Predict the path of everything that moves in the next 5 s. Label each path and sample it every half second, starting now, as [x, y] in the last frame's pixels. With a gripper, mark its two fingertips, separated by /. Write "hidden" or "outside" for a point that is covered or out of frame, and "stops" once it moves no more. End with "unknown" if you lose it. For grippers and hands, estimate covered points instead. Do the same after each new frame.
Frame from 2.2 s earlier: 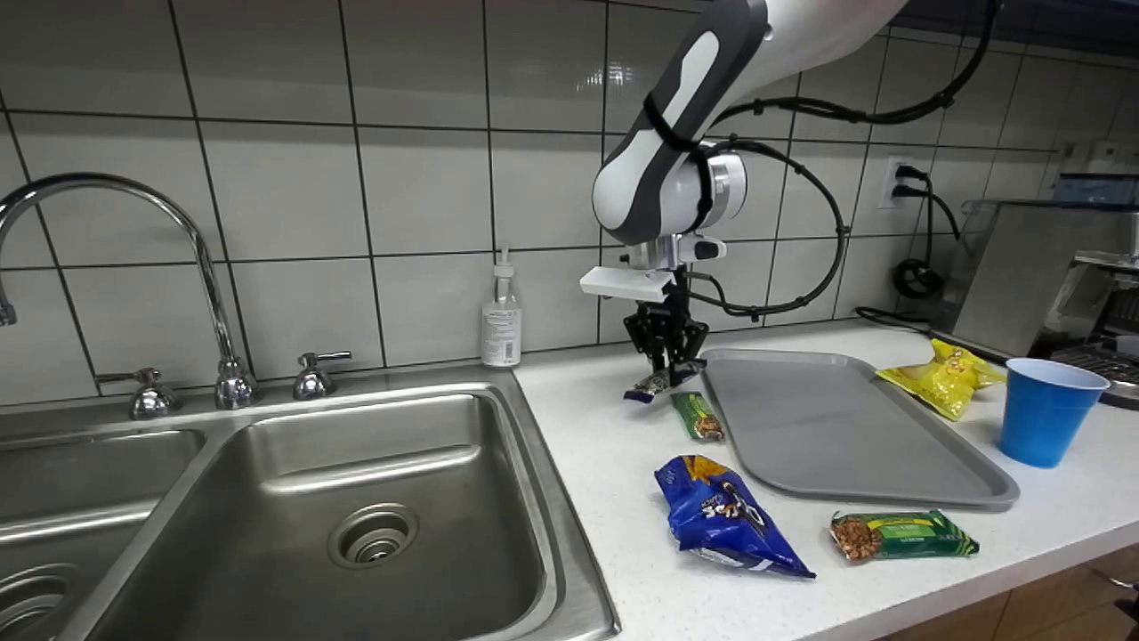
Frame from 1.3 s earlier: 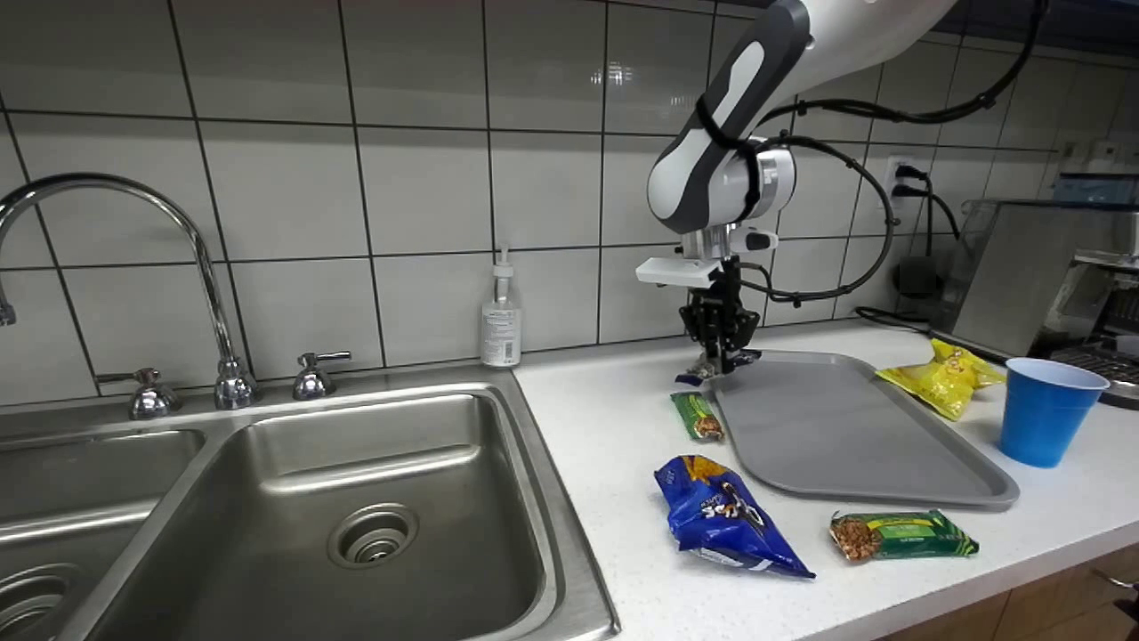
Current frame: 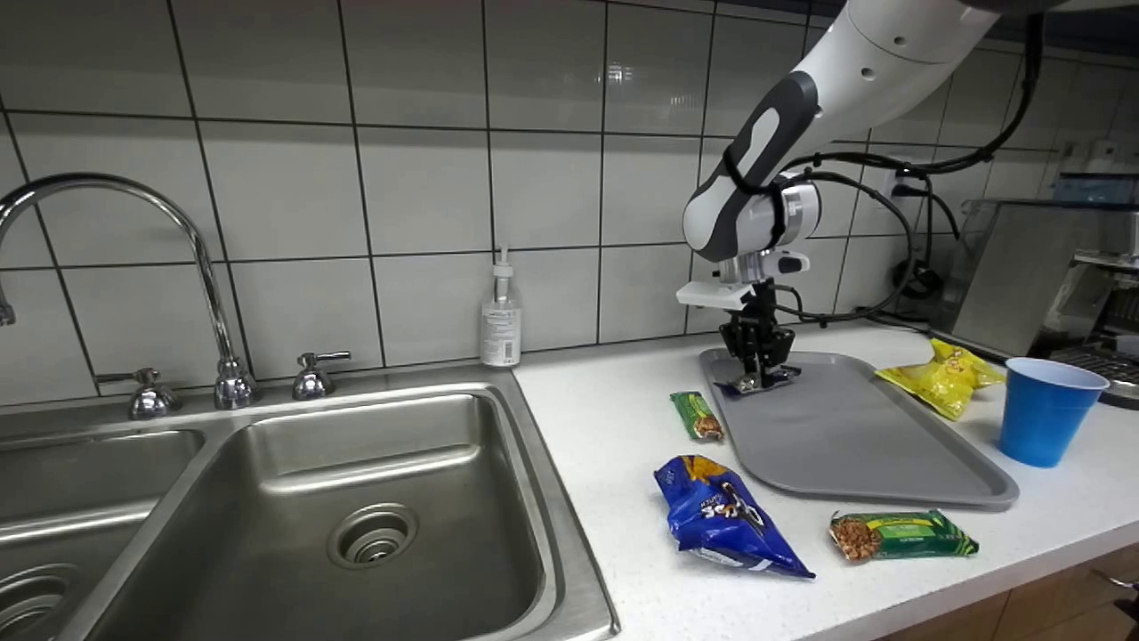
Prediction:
gripper: [769, 387]/[754, 384] [777, 379]/[738, 370] [775, 366]/[730, 357] [759, 370]/[711, 361] [748, 371]/[693, 364] [751, 372]/[692, 369] [753, 375]/[693, 373] [750, 375]/[690, 372] [737, 366]/[675, 363] stops

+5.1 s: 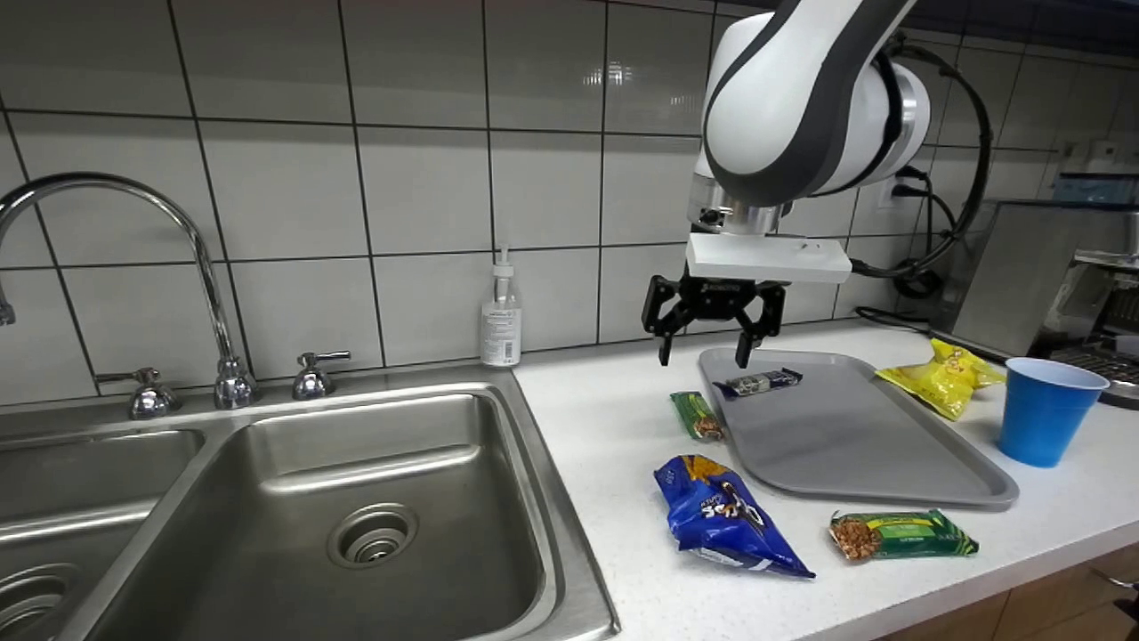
gripper: [736, 363]/[666, 363] [730, 380]/[656, 382] [729, 381]/[654, 383] [729, 381]/[654, 383] [733, 391]/[658, 394] [750, 421]/[671, 429] [758, 441]/[679, 455] [770, 446]/[690, 464] [782, 466]/[702, 487] [786, 474]/[706, 496] [790, 479]/[710, 502]

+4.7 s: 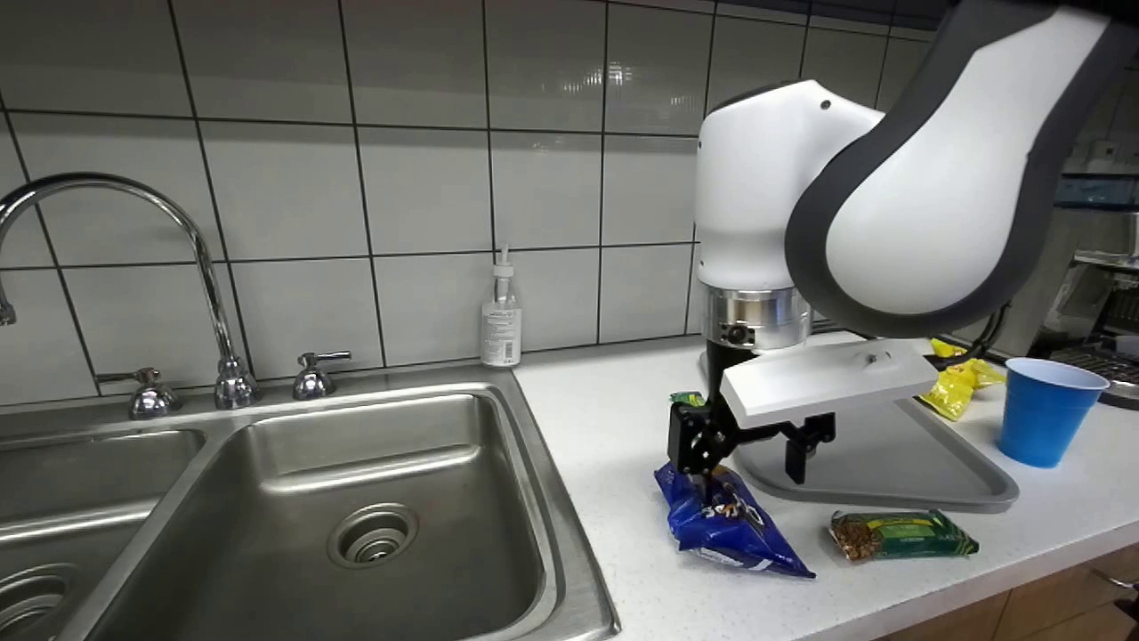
blue chip bag: [724, 518] [732, 518] [739, 518] [744, 517] [735, 502] [736, 475] [749, 444] [763, 413] [781, 400] [797, 404] [808, 420]
gripper: [788, 476]/[708, 499] [792, 480]/[712, 503] [777, 493]/[732, 506] [754, 501]/[754, 502] [748, 495]/[747, 495] [734, 449]/[734, 449] [748, 414]/[747, 414] [770, 395]/[770, 395] [791, 386]/[790, 386] [803, 392]/[803, 392] [812, 409]/[812, 409]

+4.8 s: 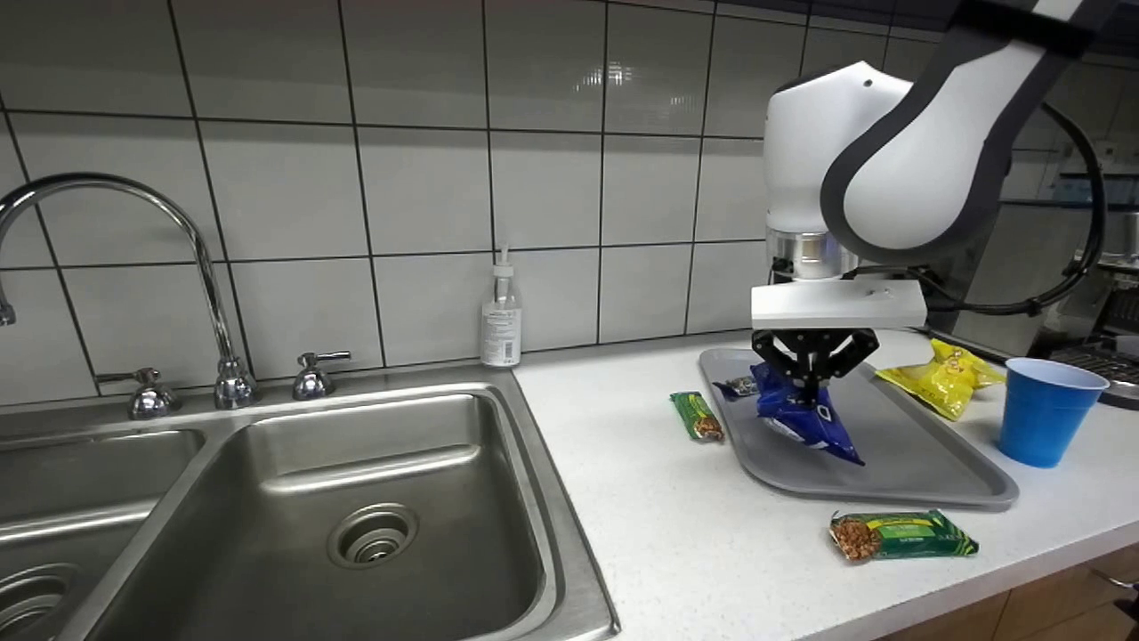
blue chip bag: [804, 411] [813, 433] [818, 436] [806, 435] stops
gripper: [810, 400]/[809, 400] [818, 421]/[817, 421] [825, 424]/[824, 424] [842, 418]/[803, 420] [857, 395]/[781, 399] [877, 372]/[799, 373] [910, 362]/[830, 361] [919, 360]/[839, 360] [919, 360]/[839, 359] [932, 338]/[852, 337] [963, 321]/[882, 321]

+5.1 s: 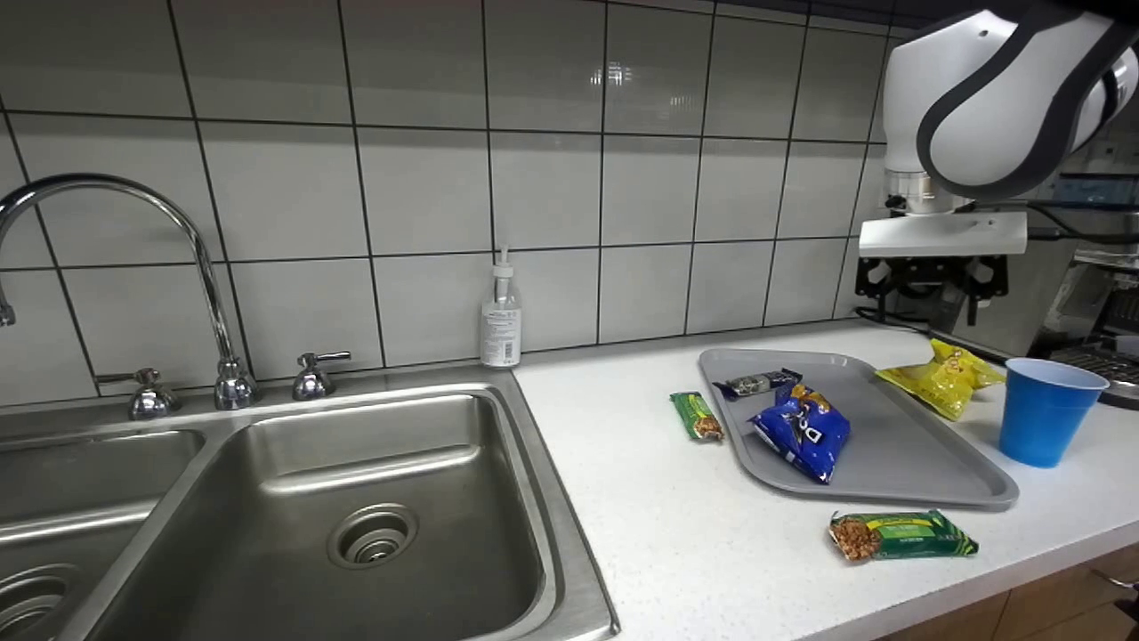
blue plastic cup: [1046, 411] [1046, 411] [1046, 411] [1046, 411] [1046, 411] [1046, 411] [1046, 411] [1042, 404] [1034, 391] [1027, 378] [1008, 354]
gripper: [966, 320]/[885, 320] [986, 317]/[904, 315] [1017, 319]/[931, 317] [1043, 342]/[954, 340] [1050, 365]/[961, 362] [1042, 383]/[955, 375] [1036, 388]/[952, 378] [1020, 383]/[963, 377] [991, 380]/[984, 379] [991, 359]/[988, 358] [980, 326]/[976, 326]

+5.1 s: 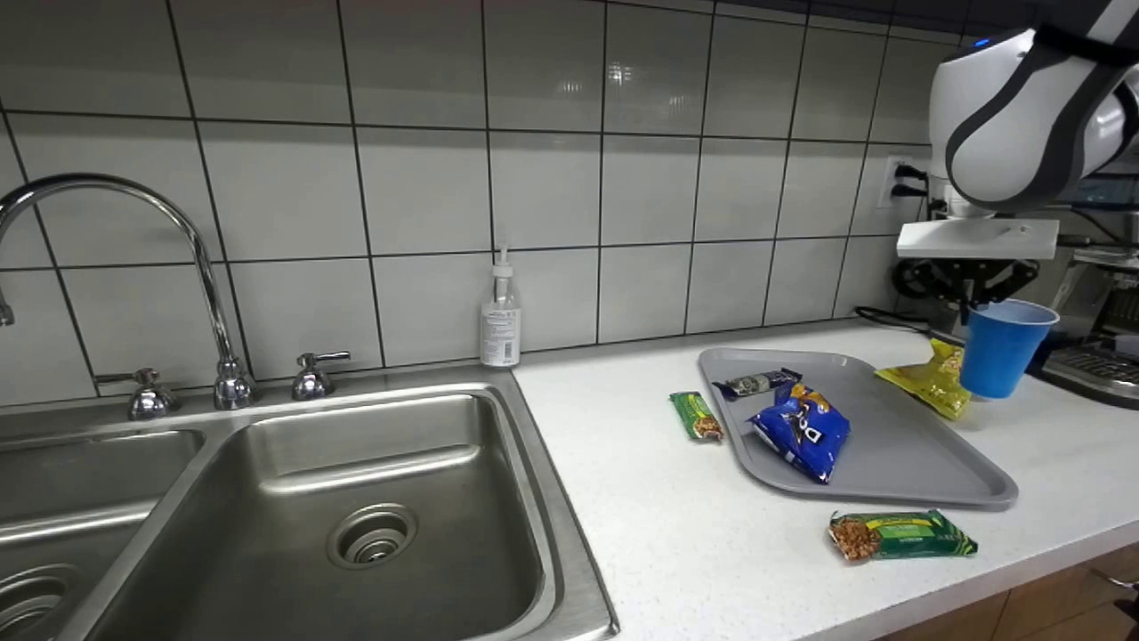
blue plastic cup: [1002, 347] [949, 349] [929, 359] [918, 367] [919, 370] [921, 376] [925, 384] [921, 396] stops
gripper: [971, 323]/[967, 322] [917, 324]/[913, 323] [889, 335]/[886, 334] [886, 342]/[882, 342] [886, 344]/[882, 343] [889, 350]/[885, 350] [891, 358]/[887, 358] [894, 364]/[887, 364] [916, 363]/[867, 362] [929, 357]/[852, 355] [920, 346]/[844, 343]

